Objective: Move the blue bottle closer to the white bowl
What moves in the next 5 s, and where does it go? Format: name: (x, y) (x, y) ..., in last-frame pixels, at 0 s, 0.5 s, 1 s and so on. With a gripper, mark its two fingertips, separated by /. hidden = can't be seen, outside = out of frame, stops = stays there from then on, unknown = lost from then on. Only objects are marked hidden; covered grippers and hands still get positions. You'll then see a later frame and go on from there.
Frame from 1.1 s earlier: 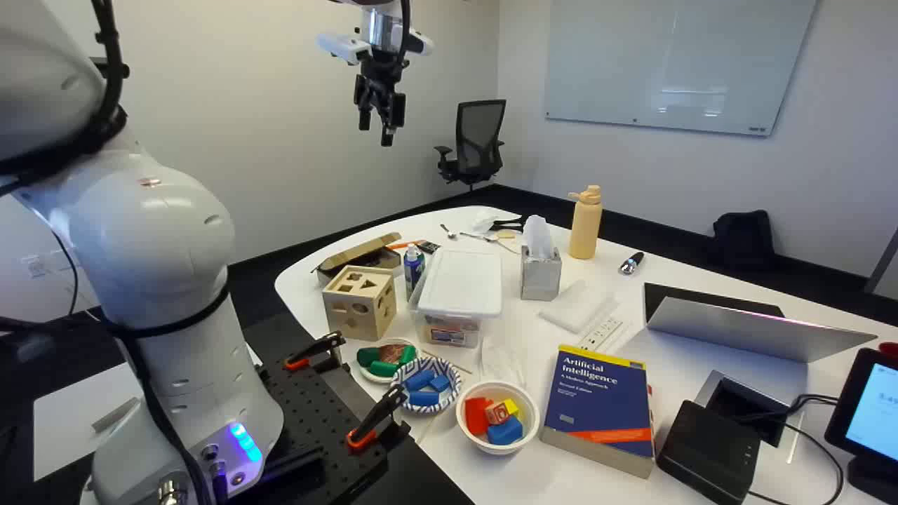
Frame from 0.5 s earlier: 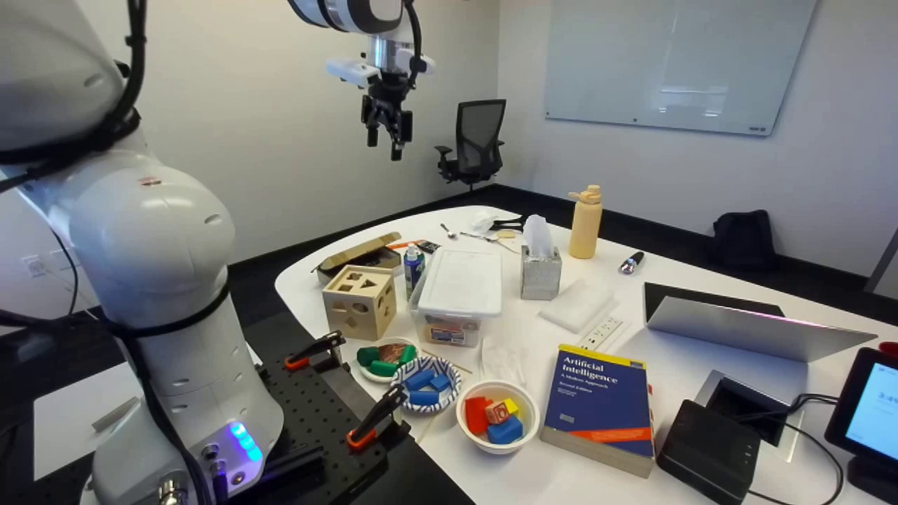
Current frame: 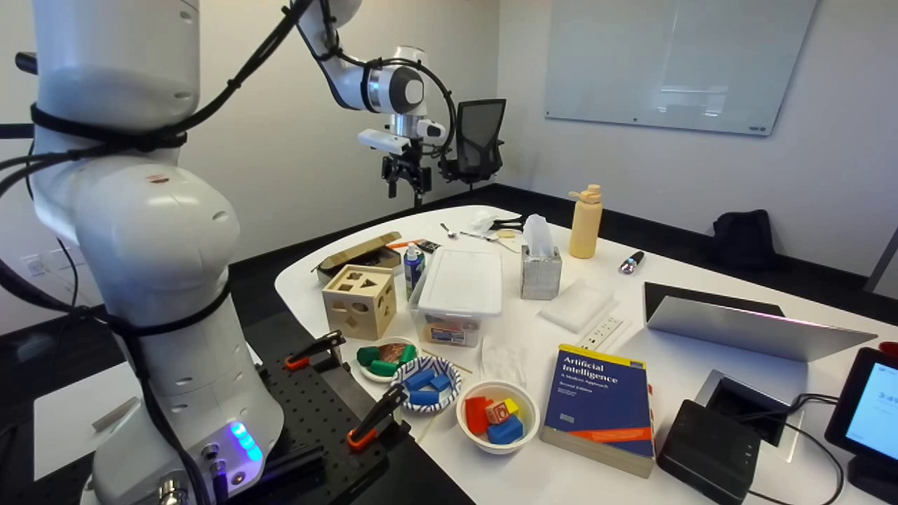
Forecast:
blue spray bottle: (413, 276) (413, 276) (413, 276) (413, 276) (413, 276) (412, 275) (410, 265) (416, 241) (441, 221) (485, 231) (525, 290)
gripper: (417, 207)/(393, 198) (417, 231)/(395, 222) (412, 250)/(392, 240) (421, 259)/(402, 249) (422, 262)/(403, 253) (418, 265)/(407, 260) (417, 262)/(406, 256) (420, 228)/(409, 221) (441, 200)/(433, 193) (490, 209)/(487, 200) (547, 263)/(548, 249)

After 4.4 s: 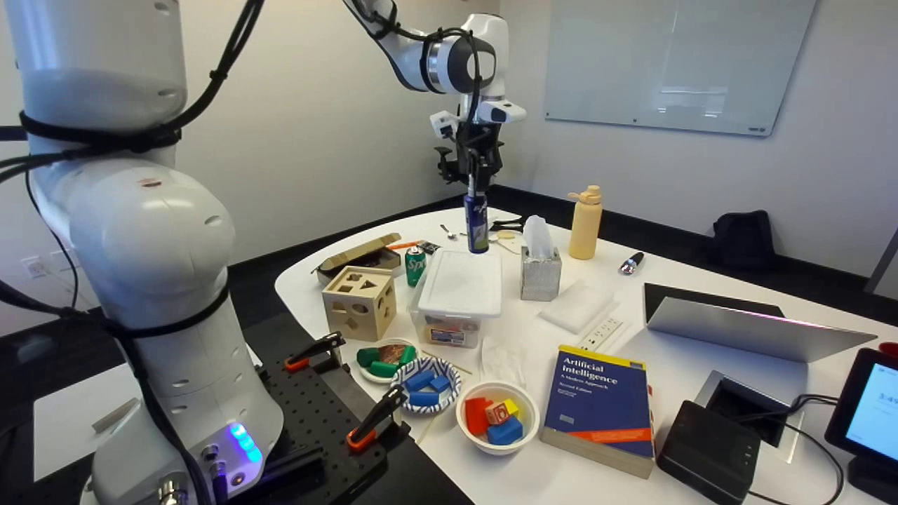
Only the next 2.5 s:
blue spray bottle: (477, 219) (517, 278) (558, 337) (569, 389) (561, 435) (557, 460)
gripper: (478, 204)/(474, 196) (537, 248)/(538, 235) (571, 316)/(576, 299) (564, 397)/(573, 376) (558, 445)/(570, 421) (560, 455)/(575, 423)

